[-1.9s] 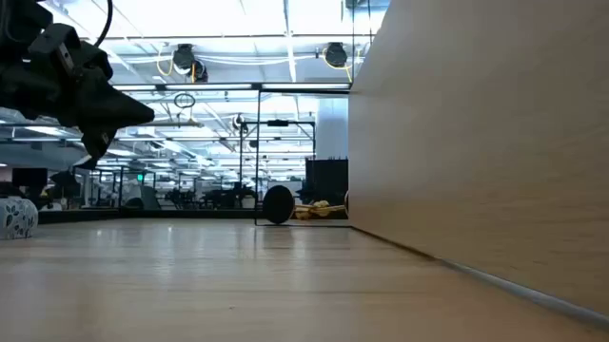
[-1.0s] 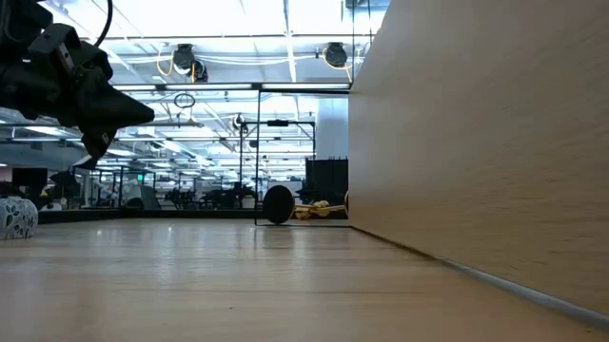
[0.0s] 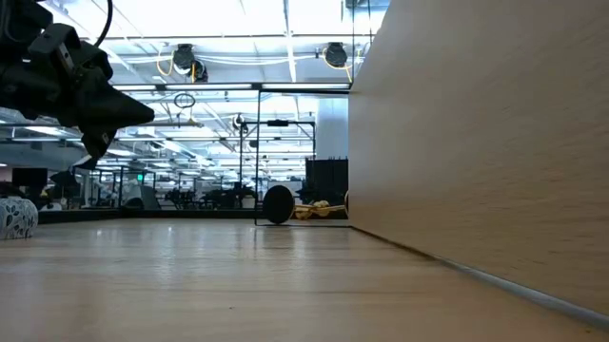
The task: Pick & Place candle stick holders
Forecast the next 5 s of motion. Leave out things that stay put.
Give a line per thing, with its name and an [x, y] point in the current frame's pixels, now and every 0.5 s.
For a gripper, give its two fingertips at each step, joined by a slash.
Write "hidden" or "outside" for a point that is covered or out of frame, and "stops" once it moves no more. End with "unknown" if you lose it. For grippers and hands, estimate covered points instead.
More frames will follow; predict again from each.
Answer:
robot's left gripper: [155, 118]/[154, 115] [155, 118]/[154, 115] [155, 118]/[154, 115] [155, 118]/[154, 115] outside outside outside outside outside outside outside
robot's right gripper: [473, 94]/[473, 94] [473, 94]/[473, 94] [473, 94]/[473, 94] [473, 94]/[473, 94] [473, 94]/[473, 94] [473, 94]/[473, 94] [473, 94]/[473, 94] [469, 58]/[469, 59] [493, 47]/[493, 47] outside outside

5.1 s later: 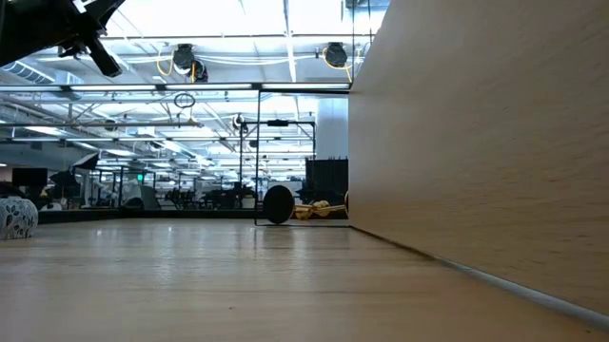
robot's left gripper: outside outside outside outside outside outside outside outside outside [313, 52]/[313, 52] [346, 35]/[346, 35]
robot's right gripper: outside outside outside outside/[419, 7] outside [485, 29]/[487, 61] [479, 55]/[488, 81] [476, 69]/[486, 93] [450, 68]/[460, 94] [440, 101]/[443, 110] [456, 95]/[456, 95]

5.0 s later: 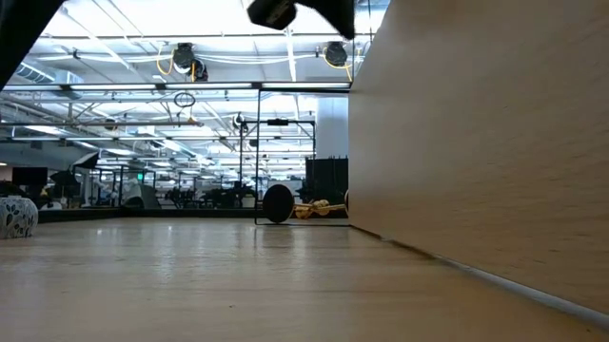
robot's left gripper: [346, 35]/[346, 35] outside outside outside outside outside outside outside outside outside outside
robot's right gripper: [456, 95]/[456, 95] [461, 88]/[461, 88] [458, 58]/[458, 58] outside outside outside [368, 16]/[387, 39] [376, 19]/[403, 43] [366, 28]/[396, 53] [360, 37]/[388, 61] [370, 62]/[400, 84]

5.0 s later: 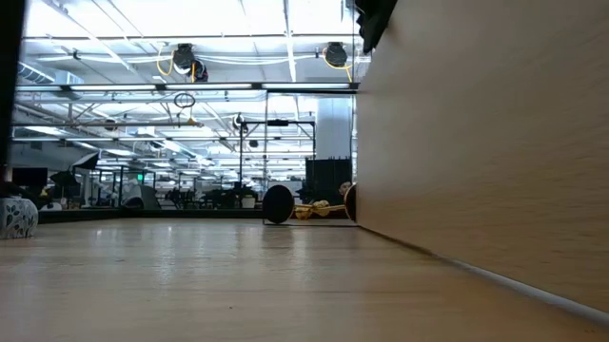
wooden shelf with black wire legs: [468, 143] [462, 140] [422, 119] [359, 65] [287, 4] [278, 1] hidden [404, 0] stops
robot's right gripper: [370, 62]/[400, 84] [371, 70]/[391, 85] [372, 74]/[378, 79] [328, 10]/[332, 17] outside outside outside outside outside outside outside

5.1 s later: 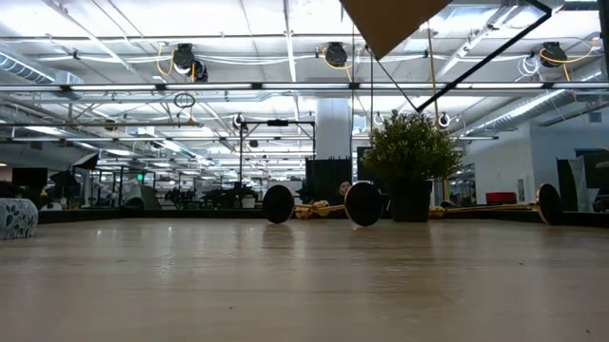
wooden shelf with black wire legs: [409, 0] [414, 0] [433, 0] [442, 0] [450, 0] [452, 0] [453, 0] [455, 0] [452, 0] [428, 0] [382, 0]

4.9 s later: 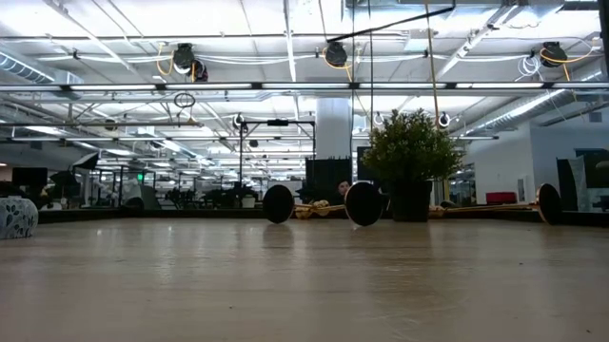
wooden shelf with black wire legs: [385, 0] [367, 0] [342, 0] [327, 0] [323, 0] [333, 2] [395, 16] [414, 42] [414, 41] [416, 49] [425, 66]
gold candlestick holder: [346, 206] [346, 206] [346, 206] [346, 206] [346, 206] [346, 206] [346, 206] [346, 206] [345, 206] [337, 206] [303, 205]
robot's left gripper: outside outside outside outside outside outside outside [371, 0]/outside [370, 1]/outside [370, 5]/outside [369, 35]/[370, 24]

